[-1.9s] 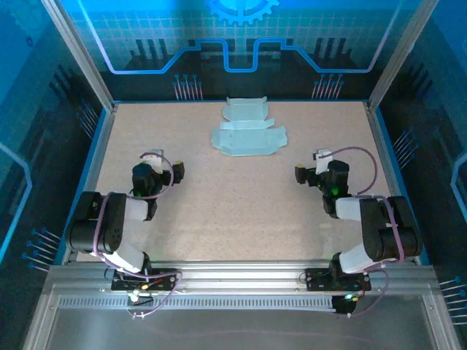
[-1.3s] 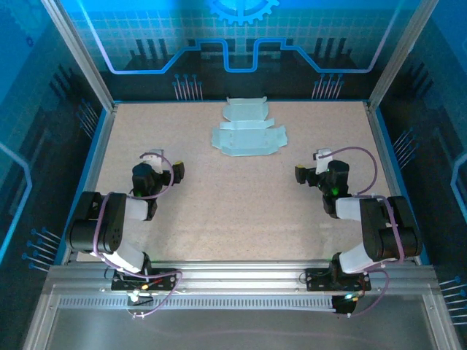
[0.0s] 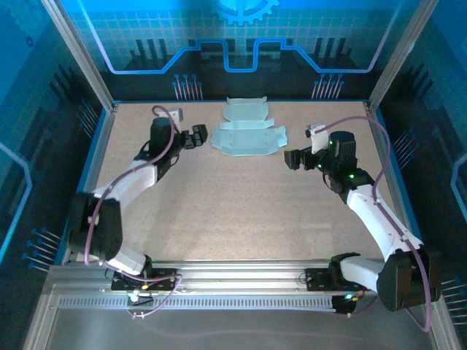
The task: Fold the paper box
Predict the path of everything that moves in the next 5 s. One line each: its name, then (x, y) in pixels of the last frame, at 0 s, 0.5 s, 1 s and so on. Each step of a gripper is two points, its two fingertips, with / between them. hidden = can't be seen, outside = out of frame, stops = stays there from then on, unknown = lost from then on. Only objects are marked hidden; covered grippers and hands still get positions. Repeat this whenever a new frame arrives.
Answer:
light blue paper box blank: (249, 130) (249, 130) (249, 130) (249, 130) (248, 134) (245, 141) (250, 147) (253, 150) (254, 150) (246, 153) (236, 157)
robot's left gripper: (179, 131)/(201, 128) (202, 135)/(220, 128) (209, 137)/(221, 132) (214, 141)/(219, 139) (217, 143)/(217, 143) (213, 156)/(213, 156) (227, 170)/(227, 170) (221, 175)/(238, 159) (224, 136)/(245, 131) (228, 145)/(248, 140) (212, 165)/(231, 154)
robot's right gripper: (288, 150)/(311, 142) (281, 160)/(301, 147) (279, 163)/(298, 148) (279, 164)/(298, 149) (279, 164)/(298, 149) (281, 160)/(302, 150) (281, 167)/(303, 170) (281, 167)/(299, 177) (277, 169)/(295, 179) stops

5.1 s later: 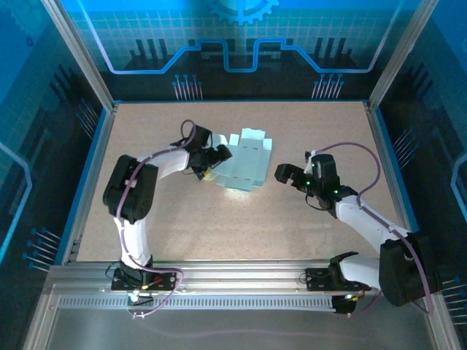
light blue paper box blank: (234, 158) (227, 164) (227, 164) (228, 166) (228, 166) (228, 167) (229, 170) (237, 178) (240, 182) (239, 183) (235, 183)
robot's left gripper: (209, 172)/(227, 159) (217, 166)/(236, 156) (221, 165)/(232, 161) (221, 168)/(232, 162) (222, 168)/(233, 163) (222, 169)/(233, 163) (221, 171)/(237, 163) (212, 165)/(232, 155) (211, 167)/(231, 157) (212, 166)/(232, 156) (229, 136)/(249, 129)
robot's right gripper: (278, 171)/(298, 178) (278, 173)/(296, 179) (273, 169)/(288, 174) (265, 165)/(275, 168) (258, 166)/(267, 169) (256, 166)/(261, 168) (260, 170)/(261, 170) (269, 173)/(270, 173) (272, 171)/(272, 171) (273, 173)/(273, 173) (264, 172)/(265, 171)

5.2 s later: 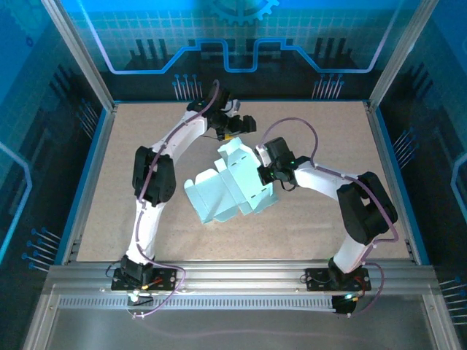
robot's left gripper: (234, 136)/(253, 131) (242, 143)/(257, 139) (245, 156)/(256, 152) (248, 159)/(255, 157) (248, 159)/(258, 155) (244, 159)/(258, 154) (245, 158)/(253, 155) (248, 157)/(251, 156) (246, 157)/(251, 155) (224, 156)/(246, 150) (218, 153)/(240, 149)

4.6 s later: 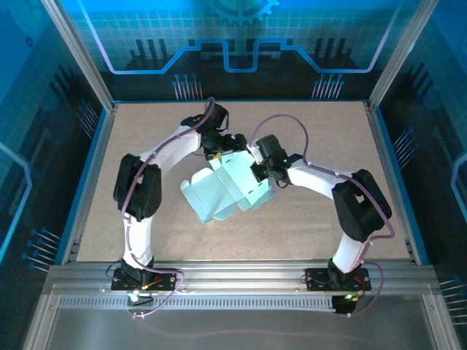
robot's left gripper: (221, 156)/(243, 150) (219, 152)/(240, 148) (219, 162)/(239, 159) (225, 165)/(243, 159) (225, 176)/(242, 167) (219, 156)/(239, 149) (215, 157)/(236, 152) (215, 156)/(236, 151) (215, 156)/(236, 151) (214, 156)/(234, 150) (205, 152)/(225, 144)
robot's right gripper: (258, 166)/(258, 166) (263, 170)/(263, 170) (263, 171)/(264, 171) (264, 172)/(264, 172) (263, 173)/(264, 173) (261, 175)/(264, 173) (260, 175)/(271, 169) (261, 180)/(269, 176) (264, 178)/(265, 178) (262, 176)/(263, 176) (259, 170)/(259, 170)

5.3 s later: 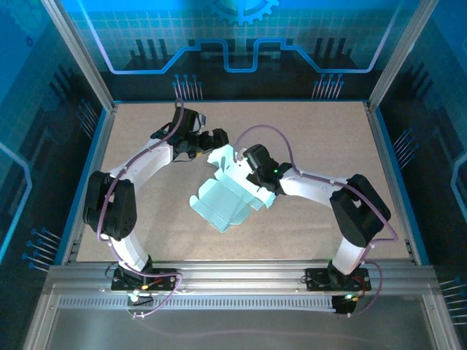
robot's left gripper: (204, 149)/(225, 141) (203, 144)/(223, 135) (203, 145)/(223, 136) (203, 137)/(222, 127) (188, 139)/(204, 127) (194, 150)/(206, 141) (201, 156)/(211, 148) (204, 163)/(214, 156) (206, 167)/(216, 160) (209, 171)/(220, 164) (210, 172)/(220, 165)
robot's right gripper: (258, 166)/(258, 166) (256, 162)/(256, 162) (255, 158)/(256, 157) (251, 160)/(251, 159) (249, 156)/(249, 156) stops

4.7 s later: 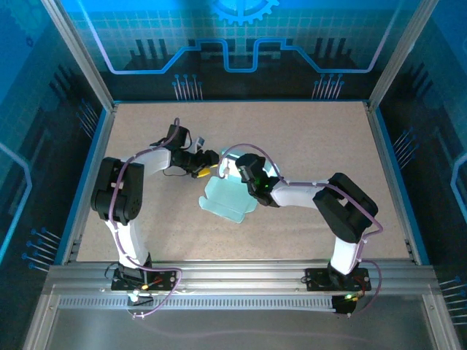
robot's left gripper: (210, 171)/(220, 164) (210, 172)/(220, 165) (212, 167)/(223, 164) (213, 167)/(224, 165) (216, 166)/(227, 164) (219, 166)/(229, 164) (211, 158)/(224, 157) (203, 156)/(219, 155) (194, 153)/(206, 150) (202, 165)/(212, 161) (210, 169)/(220, 167)

